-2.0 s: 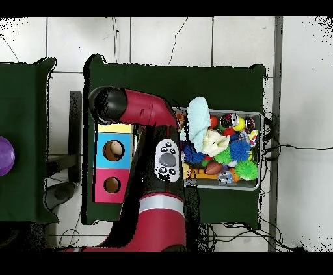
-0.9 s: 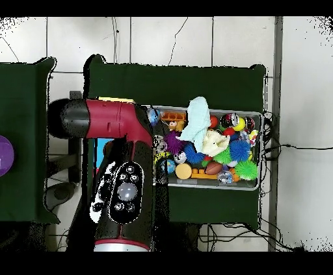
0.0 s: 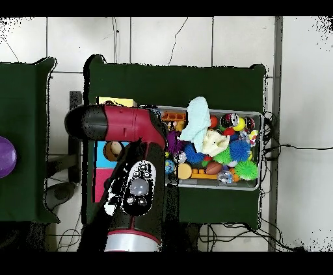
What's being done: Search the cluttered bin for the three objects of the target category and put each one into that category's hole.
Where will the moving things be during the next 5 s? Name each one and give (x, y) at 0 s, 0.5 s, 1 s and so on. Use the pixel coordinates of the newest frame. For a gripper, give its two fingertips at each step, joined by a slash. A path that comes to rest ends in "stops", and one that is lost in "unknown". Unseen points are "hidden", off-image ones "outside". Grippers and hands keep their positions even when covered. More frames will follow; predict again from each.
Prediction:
gripper: (126, 113)/(126, 113) (128, 114)/(128, 114) (119, 114)/(119, 114) (107, 115)/(107, 115) (119, 112)/(119, 112) (123, 111)/(123, 111) (126, 110)/(126, 110) (121, 110)/(125, 113) stops

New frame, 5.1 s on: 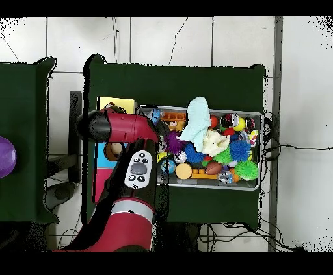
gripper: (122, 110)/(126, 113) (120, 110)/(126, 114) (120, 110)/(126, 114) (120, 110)/(126, 114) (126, 111)/(126, 111) (124, 110)/(124, 110) (124, 109)/(124, 109) (124, 110)/(124, 110) (122, 111)/(122, 111) (122, 106)/(122, 106) (123, 104)/(123, 104)

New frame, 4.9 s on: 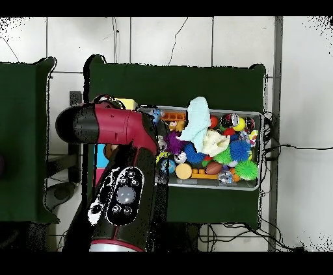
gripper: (122, 104)/(122, 104) (132, 101)/(132, 101) (162, 107)/(162, 107) (173, 122)/(173, 122) (169, 134)/(169, 134) (179, 137)/(179, 137) (194, 138)/(194, 138) (196, 138)/(196, 138) (209, 140)/(209, 140) (223, 140)/(223, 140) (232, 132)/(232, 132)

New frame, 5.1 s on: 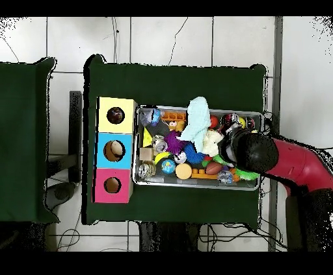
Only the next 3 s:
gripper: (233, 131)/(233, 131) (240, 127)/(240, 127) (245, 117)/(245, 117) (238, 126)/(238, 126) (224, 144)/(224, 144) (226, 154)/(226, 154) (234, 160)/(234, 160)

